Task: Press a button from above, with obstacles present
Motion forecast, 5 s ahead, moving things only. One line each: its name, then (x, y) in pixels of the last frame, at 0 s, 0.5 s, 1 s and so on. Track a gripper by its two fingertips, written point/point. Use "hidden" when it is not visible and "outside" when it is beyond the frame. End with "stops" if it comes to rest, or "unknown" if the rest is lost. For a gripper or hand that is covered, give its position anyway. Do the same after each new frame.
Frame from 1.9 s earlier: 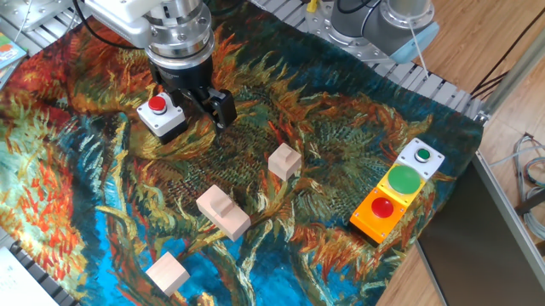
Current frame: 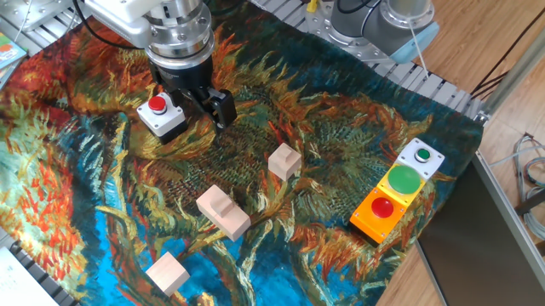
gripper: (219, 127)/(181, 103) (219, 127)/(181, 103) (219, 127)/(181, 103) (211, 134)/(183, 117) (205, 145)/(178, 131) (205, 140)/(182, 128) (207, 138)/(186, 129) (206, 141)/(187, 133) (210, 133)/(194, 127) (204, 125)/(193, 122) (195, 119)/(194, 119)

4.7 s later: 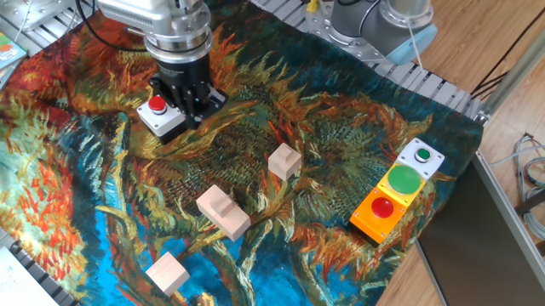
gripper: (196, 125)/(196, 125) (195, 117)/(194, 116) (192, 107)/(176, 102) (185, 105)/(184, 105) (181, 99)/(180, 98) (178, 96)/(177, 96) (168, 93)/(168, 93) (160, 101)/(159, 101) (158, 109)/(157, 109) (156, 107)/(156, 107) (158, 104)/(157, 104)

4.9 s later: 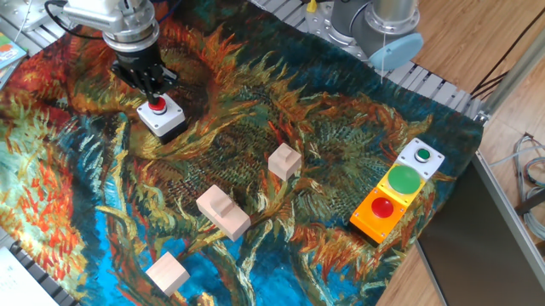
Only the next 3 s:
gripper: (157, 104)/(156, 104) (159, 104)/(158, 104) (159, 106)/(159, 106) (158, 97)/(157, 97) (154, 96)/(153, 95) (166, 110)/(165, 110) (175, 119)/(174, 118)

